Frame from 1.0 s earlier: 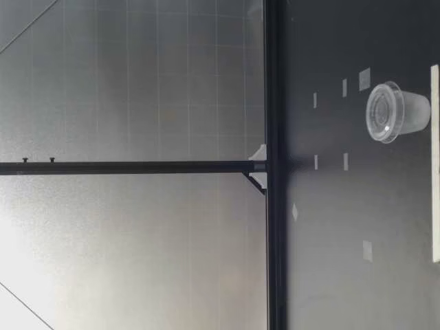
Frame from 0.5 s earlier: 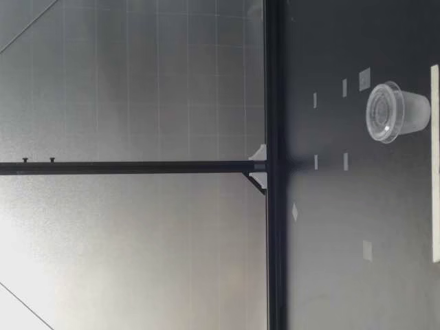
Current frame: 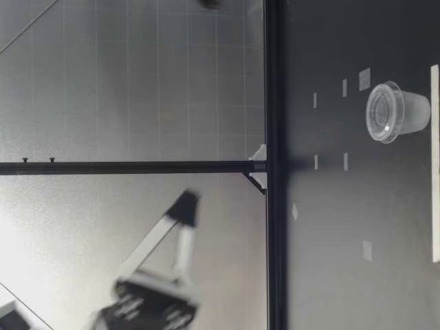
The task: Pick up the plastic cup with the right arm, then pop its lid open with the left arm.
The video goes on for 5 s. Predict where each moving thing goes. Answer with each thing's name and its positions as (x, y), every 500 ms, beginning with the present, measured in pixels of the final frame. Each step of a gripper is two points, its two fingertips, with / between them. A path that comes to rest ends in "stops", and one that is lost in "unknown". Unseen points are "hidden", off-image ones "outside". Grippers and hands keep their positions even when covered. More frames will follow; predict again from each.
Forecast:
clear plastic cup with lid: (397, 112) (397, 112) (397, 112) (397, 112) (395, 121) (396, 114) (403, 116) (405, 117) (227, 70) (183, 81) (172, 107)
left gripper: (195, 192)/(191, 190) (294, 148)/(291, 146) (341, 133)/(338, 131) (359, 126)/(355, 123) (376, 129)/(371, 126) (395, 133)/(390, 131) (395, 133)/(390, 131) (394, 131)/(389, 129) (248, 171)/(244, 169) (185, 175)/(209, 173) (142, 169)/(201, 167)
right gripper: (212, 8)/(208, 6) (372, 52)/(357, 56) (410, 74)/(392, 74) (420, 85)/(399, 86) (420, 110)/(397, 105) (425, 122)/(399, 113) (437, 120)/(395, 112) (439, 113)/(402, 109) (253, 69)/(244, 72) (208, 83)/(204, 89) (199, 112)/(195, 119)

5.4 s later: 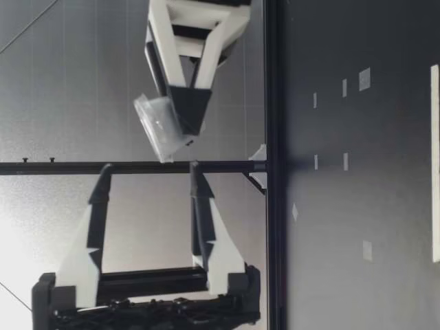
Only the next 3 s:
clear plastic cup with lid: (164, 127) (215, 113) (158, 93) (108, 80) (112, 77) (115, 75) (118, 73)
left gripper: (109, 165)/(195, 162) (81, 169)/(171, 162) (80, 179)/(143, 172) (90, 185)/(127, 179) (104, 182)/(130, 177) (119, 179)/(134, 176) (128, 177)/(136, 175)
right gripper: (192, 135)/(187, 143) (255, 126)/(248, 133) (192, 110)/(191, 121) (134, 100)/(140, 114) stops

